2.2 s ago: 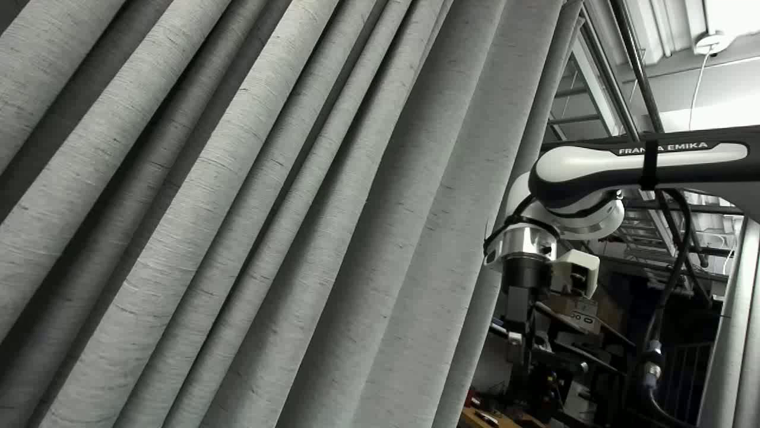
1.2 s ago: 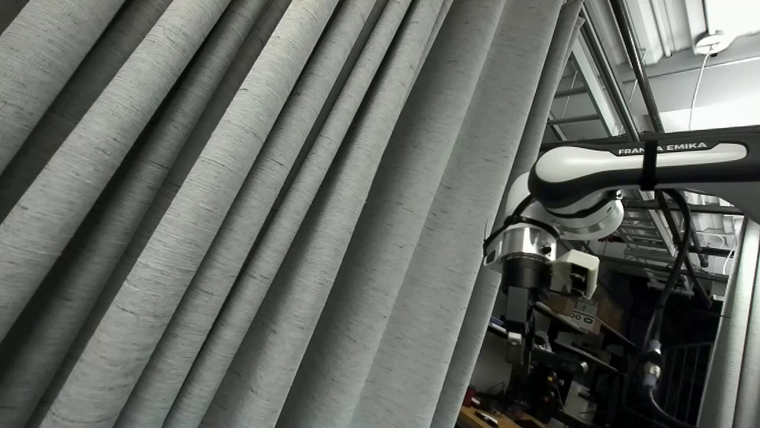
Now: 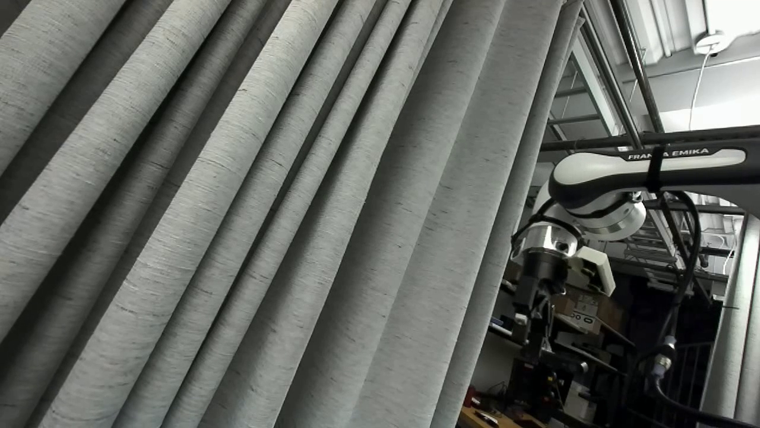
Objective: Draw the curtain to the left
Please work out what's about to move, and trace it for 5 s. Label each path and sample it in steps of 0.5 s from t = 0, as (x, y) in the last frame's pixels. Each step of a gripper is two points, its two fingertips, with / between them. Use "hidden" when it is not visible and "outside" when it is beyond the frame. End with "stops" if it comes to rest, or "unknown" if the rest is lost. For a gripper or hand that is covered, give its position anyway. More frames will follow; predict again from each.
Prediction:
gripper: (535, 355)/(521, 342) (524, 343)/(502, 329) (522, 342)/(500, 327) (514, 323)/(488, 306) (515, 302)/(487, 284) (514, 303)/(486, 285) (519, 311)/(490, 296) (524, 310)/(494, 296) (505, 290)/(479, 276) (499, 261)/(476, 248) (501, 238)/(479, 225)

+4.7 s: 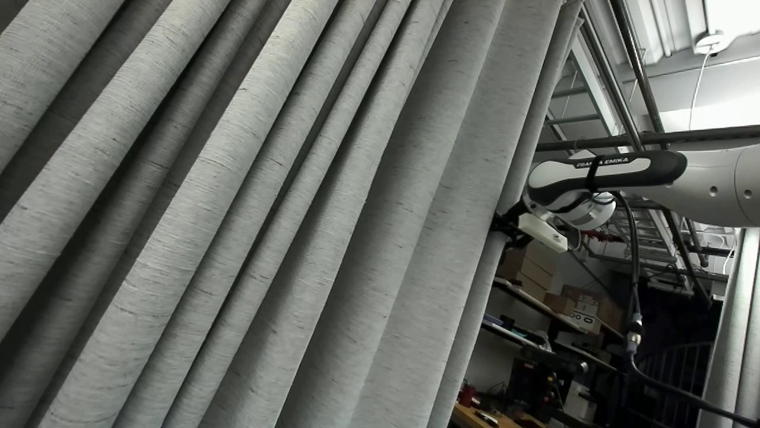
grey curtain: (259, 207) (258, 206) (255, 206) (249, 204) (240, 203) (231, 201) (224, 201) (217, 201) (209, 201) (199, 201) (199, 202)
gripper: (500, 250)/(477, 237) (501, 233)/(479, 220) (492, 229)/(482, 223) (473, 223)/(473, 223) (443, 183)/(442, 183) (438, 151)/(438, 150) (437, 141)/(437, 141) (424, 111)/(424, 111) (422, 79)/(422, 79) (418, 46)/(418, 46) (416, 17)/(416, 17)

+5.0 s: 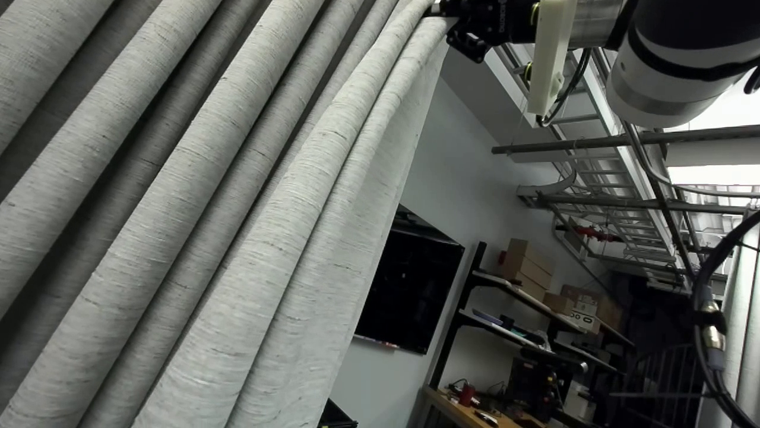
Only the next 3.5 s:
gripper: (416, 17)/(416, 17) outside outside (402, 27)/(402, 26) (402, 44)/(402, 43) (380, 86)/(368, 77) stops

